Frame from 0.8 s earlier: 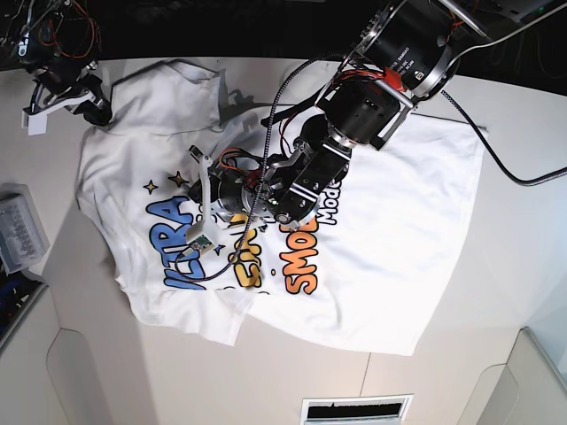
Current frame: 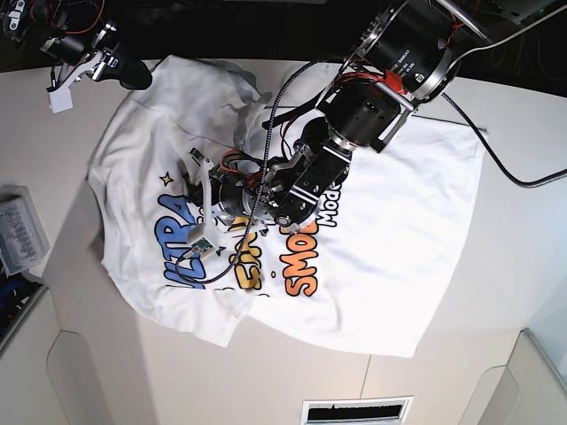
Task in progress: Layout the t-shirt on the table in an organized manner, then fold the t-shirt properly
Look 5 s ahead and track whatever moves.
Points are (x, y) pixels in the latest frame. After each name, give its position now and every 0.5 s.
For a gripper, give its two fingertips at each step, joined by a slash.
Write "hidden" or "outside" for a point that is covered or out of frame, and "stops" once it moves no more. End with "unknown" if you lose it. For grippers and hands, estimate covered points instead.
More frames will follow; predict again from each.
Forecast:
white printed t-shirt: (285, 212) (285, 212) (285, 212) (286, 212) (287, 212) (281, 199) (278, 189) (279, 174) (280, 165) stops
robot's left gripper: (204, 206)/(203, 205) (207, 222)/(206, 221) (289, 252)/(288, 252) (425, 214)/(425, 213) (441, 178)/(440, 178) (440, 159)/(440, 158) (438, 128)/(438, 128) (461, 111)/(460, 111) (464, 146)/(464, 146) (466, 176)/(466, 176) (464, 152)/(464, 152)
robot's right gripper: (136, 99)/(136, 99) (127, 137)/(127, 137) (115, 177)/(115, 177) (133, 176)/(133, 176) (126, 162)/(126, 162) (98, 136)/(98, 136) (102, 115)/(102, 115) (90, 97)/(90, 97) (88, 111)/(88, 111) (107, 137)/(107, 137) (111, 142)/(110, 142)

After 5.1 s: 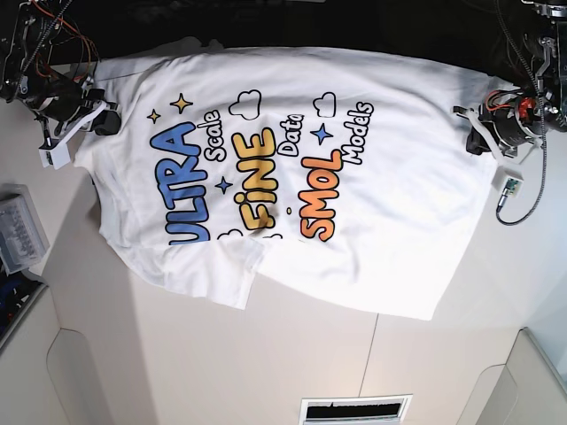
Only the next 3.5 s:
white printed t-shirt: (282, 166) (283, 173) (285, 181) (284, 194) (282, 204) (281, 207) stops
robot's left gripper: (467, 157)/(467, 157) (473, 136)/(473, 136) (475, 170)/(475, 170) (454, 195)/(454, 195) (460, 209)/(459, 209) (465, 219)/(465, 219) (465, 285)/(465, 285) (470, 300)/(469, 300)
robot's right gripper: (111, 142)/(111, 142) (111, 141)/(111, 141) (106, 157)/(106, 157) (117, 191)/(117, 191) (111, 212)/(110, 212) (106, 244)/(106, 244) (117, 307)/(117, 307) (219, 363)/(219, 363)

